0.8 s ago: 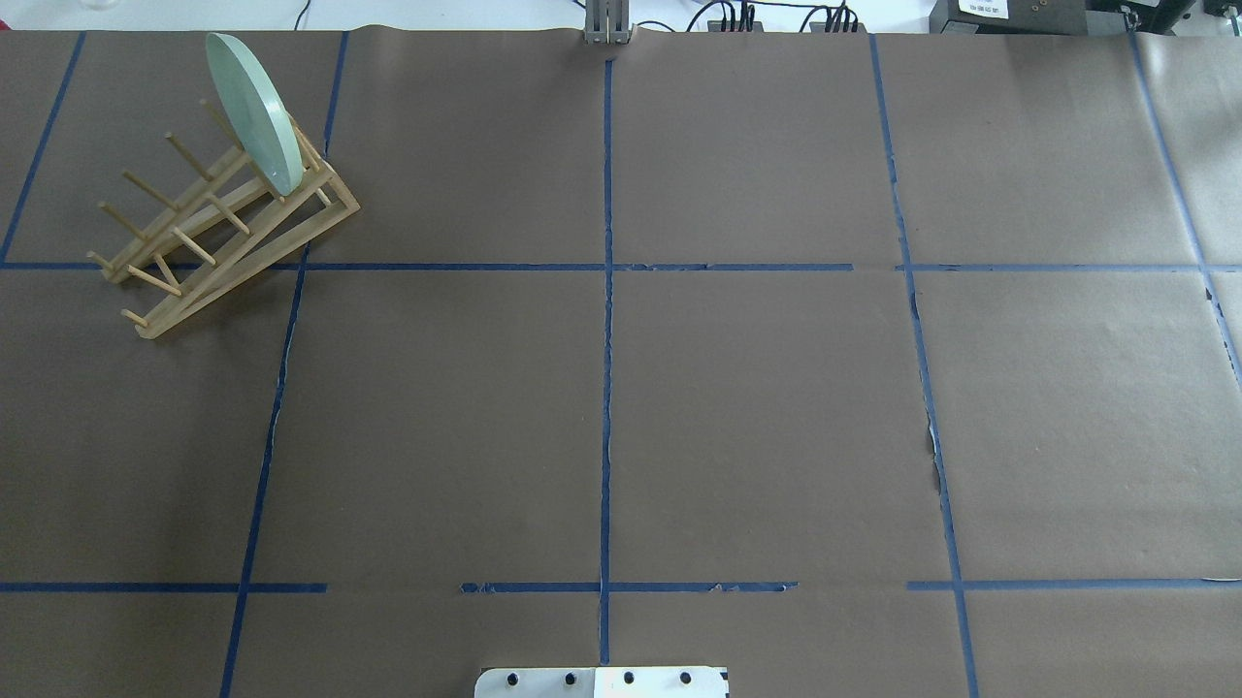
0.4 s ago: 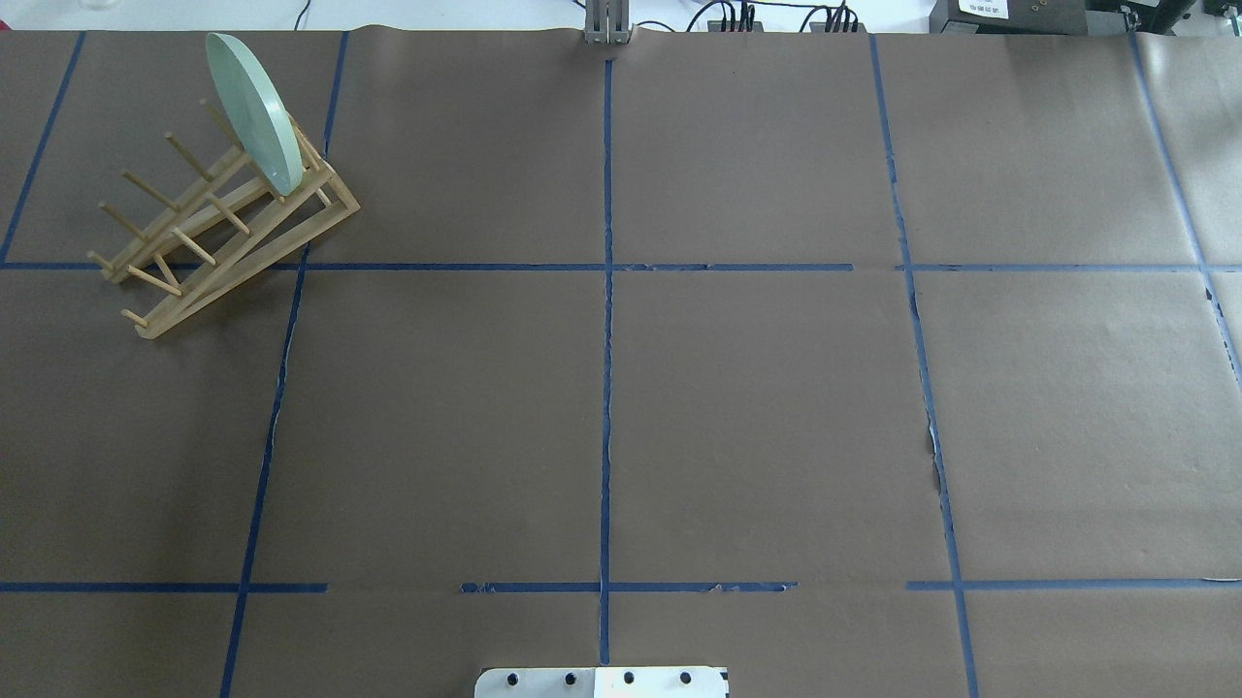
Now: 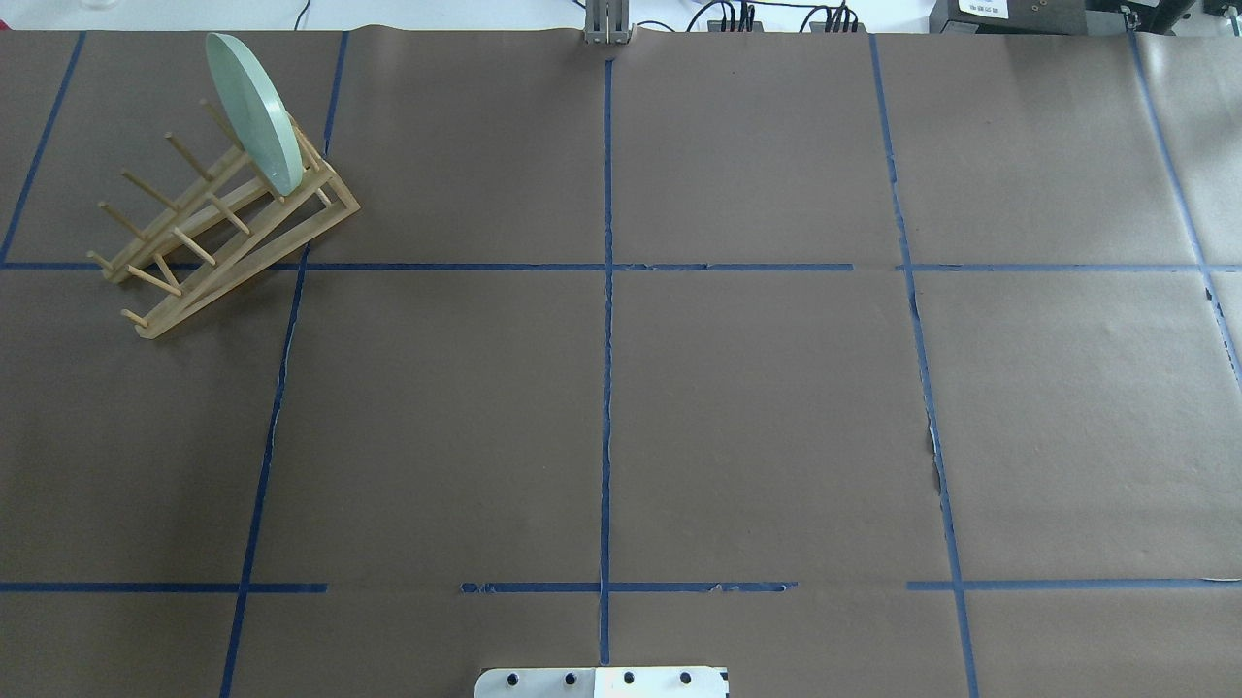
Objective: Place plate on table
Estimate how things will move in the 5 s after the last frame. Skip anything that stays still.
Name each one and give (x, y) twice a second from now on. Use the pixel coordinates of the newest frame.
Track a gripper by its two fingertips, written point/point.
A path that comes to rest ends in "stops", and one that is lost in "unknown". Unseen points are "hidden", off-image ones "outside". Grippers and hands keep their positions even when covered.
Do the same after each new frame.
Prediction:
pale green plate: (254, 112) (254, 112) (254, 112) (254, 112) (255, 111) (256, 109) (280, 89) (311, 64) (342, 39) (420, 195) (419, 355)
robot's left gripper: outside outside outside (103, 43)/outside (221, 58)/outside (237, 63)/(253, 14) (241, 29)/(242, 26) outside outside (486, 147)/(489, 145) (476, 330)/(479, 329)

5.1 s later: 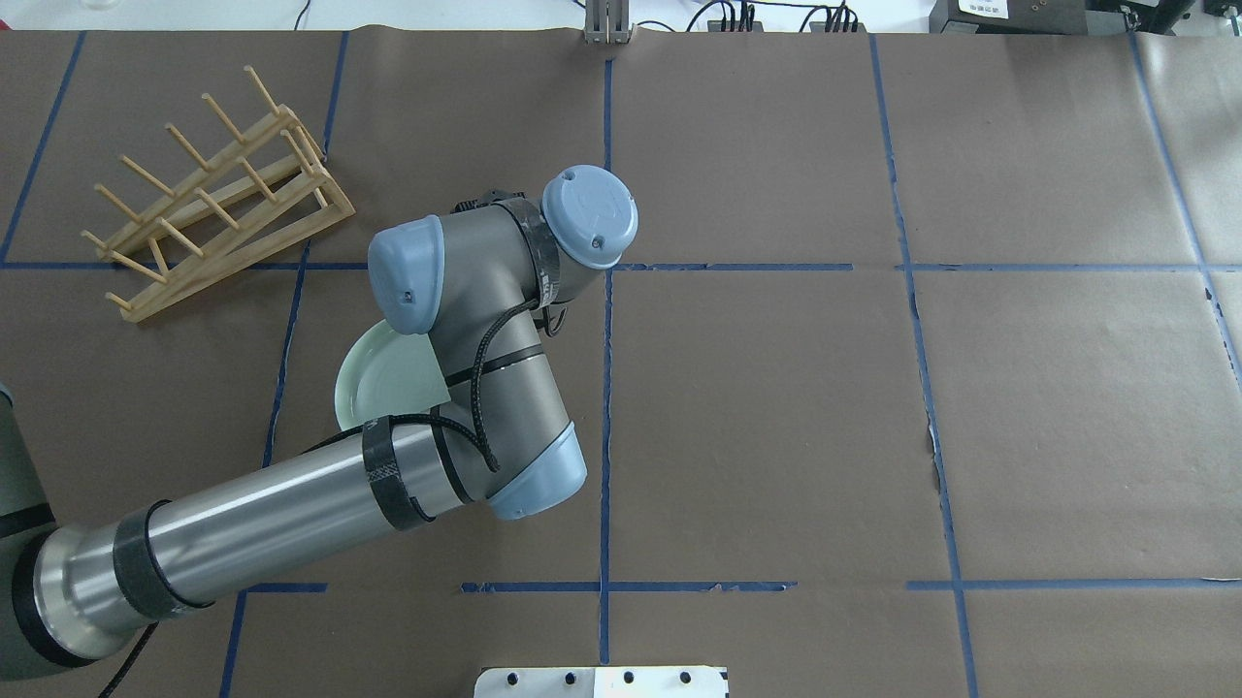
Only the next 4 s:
pale green plate: (415, 388) (410, 416) stops
robot's left gripper: (475, 346)/(478, 345) (467, 380)/(475, 378) (408, 323)/(484, 315) (203, 131)/(293, 144) outside outside outside outside outside

